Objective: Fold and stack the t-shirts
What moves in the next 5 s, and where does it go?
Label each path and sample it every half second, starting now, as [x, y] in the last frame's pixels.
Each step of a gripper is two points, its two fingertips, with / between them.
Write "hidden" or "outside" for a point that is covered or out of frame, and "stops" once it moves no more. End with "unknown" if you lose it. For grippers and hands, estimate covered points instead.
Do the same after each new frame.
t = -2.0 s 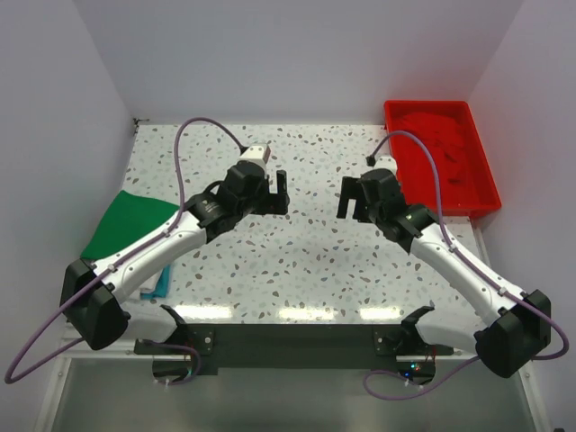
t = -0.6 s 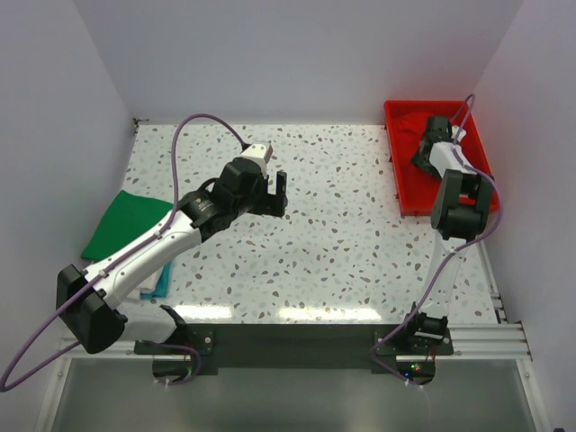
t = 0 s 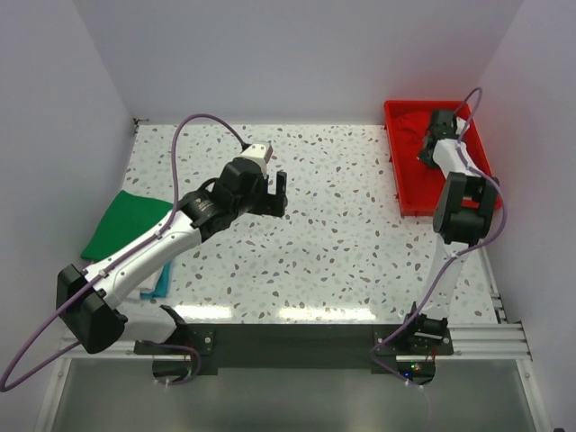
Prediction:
red t-shirt: [435, 150] [420, 148] [349, 148] [308, 229] [306, 241] [308, 240] [308, 240] [309, 240] [311, 241] [309, 232] [298, 204]
robot's left gripper: [254, 195]/[285, 201] [253, 195]/[285, 201] [243, 186]/[276, 188] [236, 199]/[266, 197] [239, 237]/[257, 234] [223, 241]/[237, 235] [229, 238]/[243, 232] [247, 247]/[263, 244] [252, 242]/[255, 242] [241, 204]/[241, 204] [211, 146]/[211, 146]
robot's right gripper: [429, 164]/[429, 164] [424, 96]/[424, 96] [386, 26]/[386, 26] [376, 115]/[395, 122] [311, 224]/[333, 222] [260, 231]/[281, 224] [286, 225]/[286, 225] [362, 220]/[362, 220] [380, 220]/[380, 220] [391, 196]/[391, 196] [411, 157]/[411, 157]

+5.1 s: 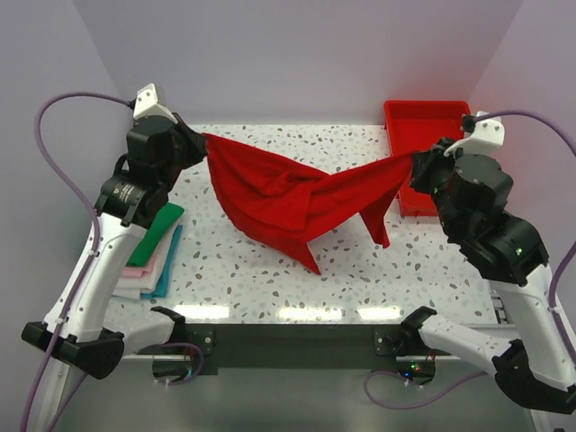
red t-shirt: [295, 196] [267, 181] [250, 181] [261, 193] [261, 193] [261, 193] [264, 194] [275, 193] [259, 187] [268, 166] [275, 102]
robot's left gripper: [203, 137]/[203, 137] [139, 47]/[139, 47] [202, 137]/[216, 128] [199, 214]/[215, 202] [202, 215]/[213, 207] [202, 215]/[214, 207] [208, 209]/[208, 209] [167, 154]/[167, 154] [97, 106]/[97, 106] [167, 64]/[167, 64] [147, 4]/[147, 4]
robot's right gripper: [417, 152]/[417, 152] [416, 107]/[416, 107] [360, 166]/[360, 166] [354, 218]/[354, 218] [350, 214]/[350, 214] [350, 213]/[350, 213] [351, 211]/[351, 211] [379, 167]/[379, 167] [441, 120]/[441, 120] [390, 81]/[390, 81] [416, 36]/[416, 36]

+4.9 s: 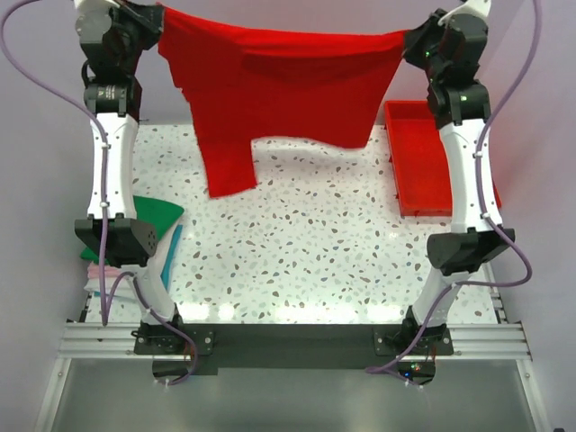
red t-shirt: [275, 88] [276, 142] [276, 185] [275, 194] [275, 189] [275, 186] stops
robot's left gripper: [159, 6]/[159, 6] [180, 114]/[180, 114] [191, 228]/[191, 228] [190, 228]/[190, 228] [193, 201]/[193, 201] [196, 193]/[196, 193] [191, 189]/[201, 176] [197, 234]/[212, 221] [198, 254]/[212, 241] [208, 237]/[208, 237] [214, 191]/[214, 191]
robot's right gripper: [409, 34]/[409, 34] [390, 135]/[390, 135] [384, 236]/[384, 236] [384, 227]/[384, 227] [379, 212]/[379, 212] [380, 208]/[380, 208] [373, 193]/[388, 203] [344, 208]/[359, 212] [346, 221]/[360, 225] [349, 218]/[362, 221] [350, 211]/[362, 214]

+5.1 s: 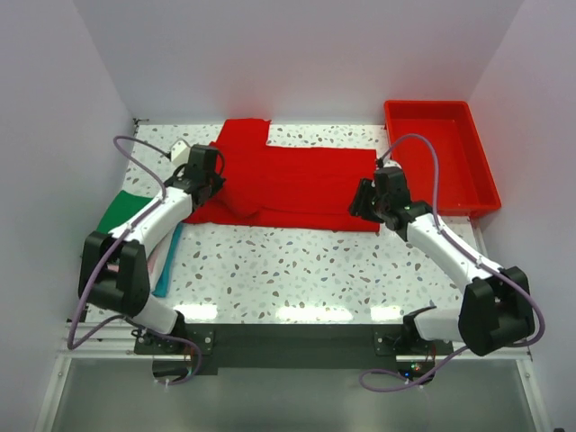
robot's left gripper: [215, 184]/[215, 184] [225, 160]/[225, 160] [228, 157]/[228, 157] [224, 153]/[233, 143] [223, 183]/[232, 173] [237, 171]/[240, 168] [252, 151]/[259, 145] [235, 161]/[238, 158] [238, 171]/[239, 170] [241, 161]/[244, 158] [249, 154]/[256, 147]

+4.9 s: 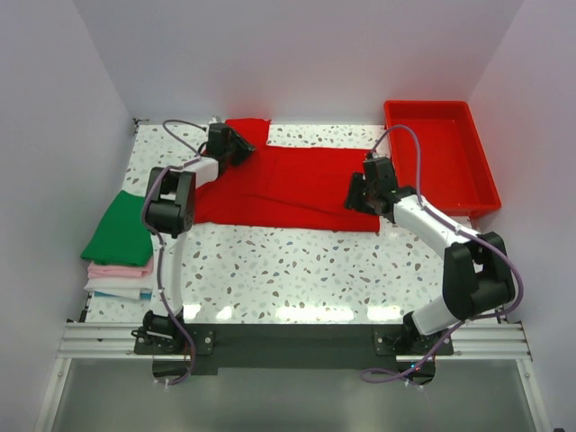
robot's left gripper: [249, 154]/[255, 148] [232, 160]/[241, 151] [204, 197]/[209, 193] [260, 198]/[265, 197] [274, 194]/[279, 192] [279, 181]/[285, 179] [275, 194]/[277, 193] [282, 201]/[284, 201] [287, 191]/[292, 190] [286, 188]/[291, 186] [286, 184]/[291, 183]
robot's right gripper: [345, 204]/[358, 207] [350, 206]/[363, 209] [363, 211]/[374, 214] [329, 211]/[339, 213] [314, 210]/[323, 211] [310, 201]/[319, 201] [309, 189]/[319, 190] [320, 193]/[332, 193] [327, 209]/[341, 209] [336, 205]/[351, 206] [347, 197]/[361, 199]

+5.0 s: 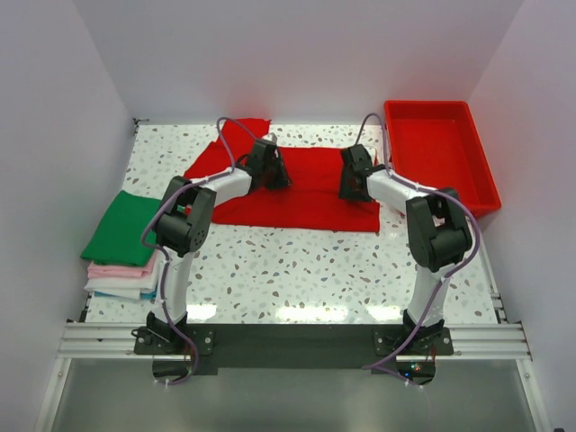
robot's left gripper: [286, 184]/[291, 182] [286, 184]/[290, 182] [286, 184]/[291, 183] [286, 184]/[290, 182] [255, 173]/[272, 167] [183, 231]/[198, 218] [186, 228]/[195, 214] [190, 225]/[196, 213] [188, 219]/[192, 213] [188, 215]/[189, 215] [178, 221]/[178, 221]
robot's right gripper: [347, 197]/[361, 198] [352, 190]/[367, 193] [345, 206]/[359, 208] [350, 201]/[362, 203] [355, 191]/[371, 194] [364, 219]/[380, 223] [363, 227]/[379, 232] [363, 226]/[380, 231] [363, 229]/[379, 234] [374, 222]/[374, 222] [389, 232]/[389, 232]

